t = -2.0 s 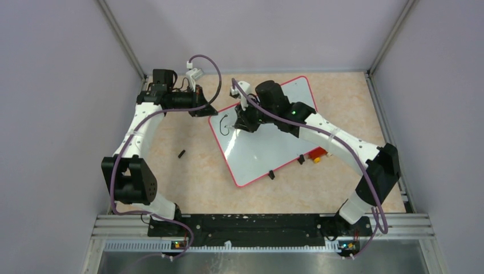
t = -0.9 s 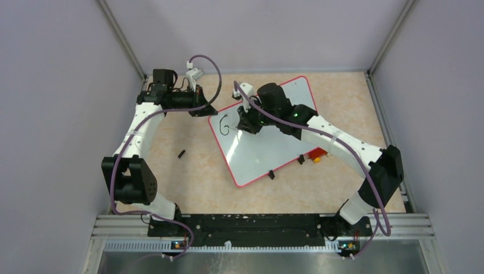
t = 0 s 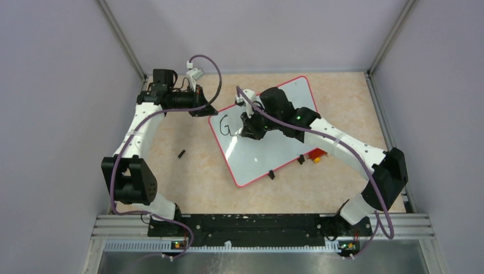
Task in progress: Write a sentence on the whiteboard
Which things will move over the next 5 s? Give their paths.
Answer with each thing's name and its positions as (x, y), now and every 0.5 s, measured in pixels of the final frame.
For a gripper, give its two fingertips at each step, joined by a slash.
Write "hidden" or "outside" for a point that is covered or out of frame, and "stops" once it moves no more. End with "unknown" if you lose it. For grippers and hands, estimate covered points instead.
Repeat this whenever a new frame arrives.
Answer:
white marker pen: (242, 135) (246, 124) (243, 122) (241, 123) (244, 130) (247, 127) (246, 121) (244, 121) (245, 121) (253, 116) (252, 119)
robot's right gripper: (243, 133)/(243, 132) (247, 122)/(248, 121) (243, 120)/(244, 119) (242, 122)/(243, 121) (245, 128)/(245, 127) (249, 125)/(250, 124) (248, 118)/(249, 117) (244, 119)/(244, 118) (245, 119)/(246, 118) (254, 115)/(255, 114) (253, 117)/(254, 116)

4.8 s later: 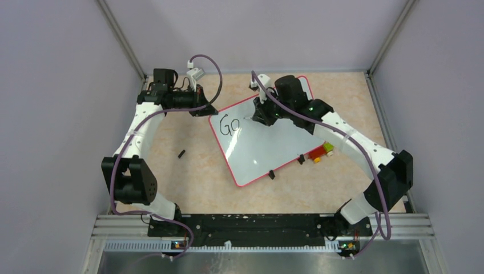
white marker pen: (253, 118) (250, 120) (253, 124) (256, 126) (256, 122) (255, 119) (251, 119) (258, 114) (262, 115) stops
robot's right gripper: (254, 117)/(255, 116) (251, 118)/(252, 117) (252, 125)/(253, 124) (257, 124)/(257, 123) (258, 119)/(259, 118) (256, 117)/(257, 116) (251, 118)/(252, 117) (258, 114)/(258, 113) (263, 114)/(264, 113) stops

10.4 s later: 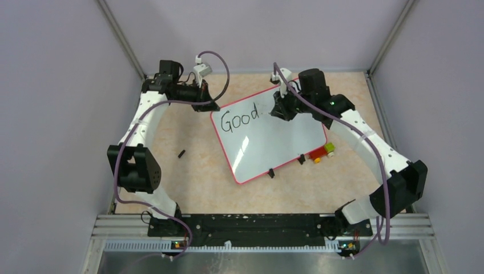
white marker pen: (271, 114) (274, 108) (271, 108) (271, 108) (273, 105) (272, 103) (271, 103) (272, 107) stops
robot's left gripper: (220, 109)/(220, 109) (220, 109)/(220, 109) (220, 109)/(220, 109) (220, 108)/(220, 108) (220, 108)/(220, 108) (220, 109)/(220, 109) (220, 108)/(220, 108) (220, 108)/(220, 108) (220, 108)/(220, 108) (220, 108)/(220, 108) (229, 98)/(232, 103)
robot's right gripper: (272, 112)/(273, 111) (275, 105)/(276, 104) (270, 108)/(271, 107) (272, 107)/(273, 106) (276, 104)/(277, 103) (273, 100)/(274, 99) (272, 100)/(273, 99) (273, 108)/(274, 107) (276, 112)/(277, 111) (277, 104)/(278, 103) (276, 106)/(277, 105)

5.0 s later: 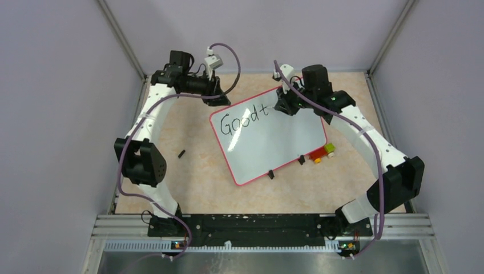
white marker pen: (275, 107) (277, 107) (279, 107) (279, 104) (279, 102) (280, 107) (281, 115) (281, 116) (278, 110) (280, 106) (283, 110)
robot's left gripper: (228, 99)/(231, 103) (246, 103)/(247, 105) stops
robot's right gripper: (276, 106)/(277, 105) (278, 105)/(279, 104) (281, 106)/(281, 105) (281, 103)/(282, 101) (280, 99)/(281, 98) (280, 105)/(281, 104) (282, 114)/(282, 113) (282, 115)/(282, 114) (280, 107)/(280, 106) (282, 104)/(283, 103) (285, 110)/(285, 109)

